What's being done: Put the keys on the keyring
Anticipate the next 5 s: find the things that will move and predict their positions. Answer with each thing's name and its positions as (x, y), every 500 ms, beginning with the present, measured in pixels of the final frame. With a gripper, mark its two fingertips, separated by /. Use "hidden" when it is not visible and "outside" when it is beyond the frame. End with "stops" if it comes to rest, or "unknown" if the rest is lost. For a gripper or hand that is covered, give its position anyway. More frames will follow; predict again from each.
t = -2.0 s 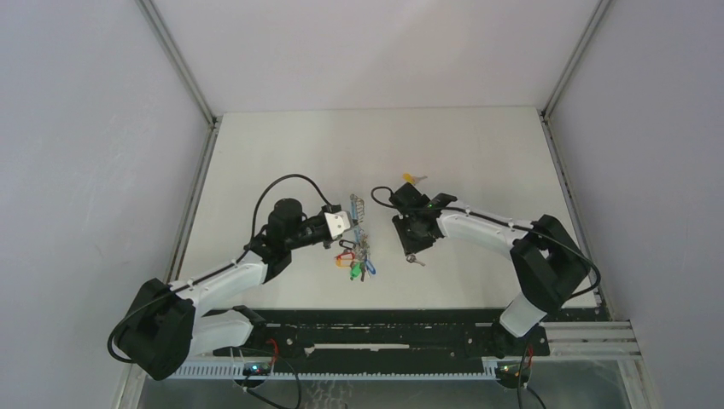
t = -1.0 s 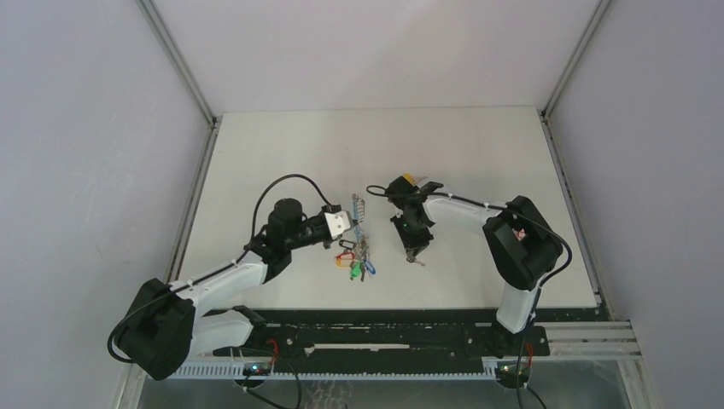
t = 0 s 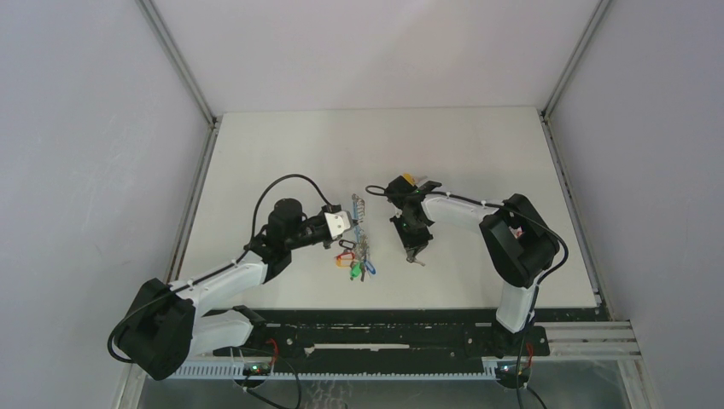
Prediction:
small silver key: (414, 260) (414, 260) (414, 249) (403, 235) (387, 229) (376, 228) (373, 236) (370, 238) stops
robot's right gripper: (411, 254)/(413, 253) (412, 254)/(414, 253) (412, 250)/(413, 249) (409, 231)/(409, 231) (389, 223)/(389, 222) (376, 223)/(376, 223) (371, 234)/(371, 234) stops

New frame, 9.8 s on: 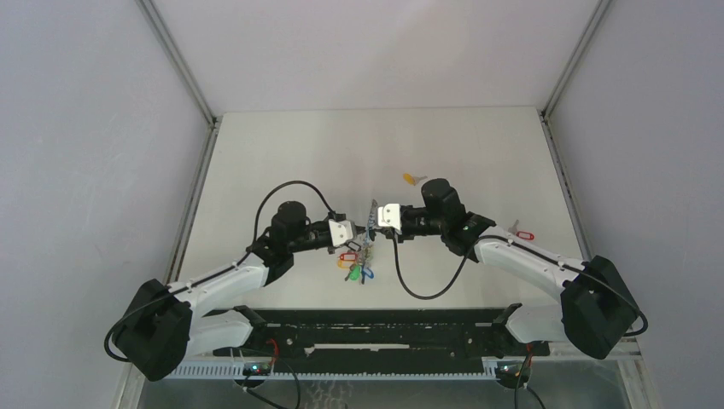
robot's left gripper: (366, 230)/(366, 230) (366, 230)/(366, 230) (366, 230)/(366, 230) (366, 231)/(366, 231) (365, 232)/(365, 232) (364, 233)/(364, 233) (363, 227)/(363, 227) (366, 218)/(366, 218) stops

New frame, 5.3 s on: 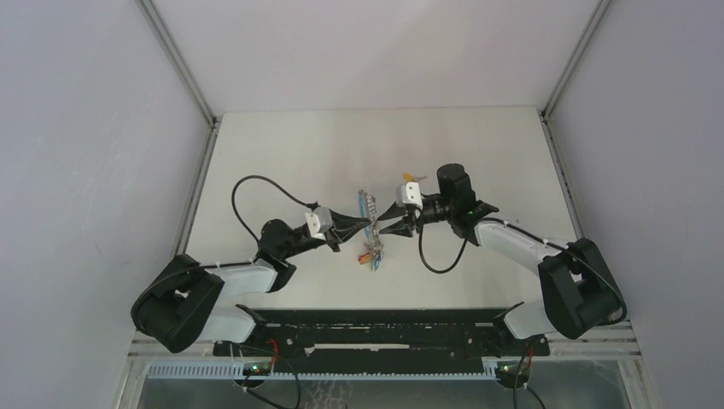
large keyring with colorful tags: (370, 230) (372, 234) (372, 235) (372, 235) (372, 236) (373, 242) (374, 242) (373, 243) (375, 249) stops

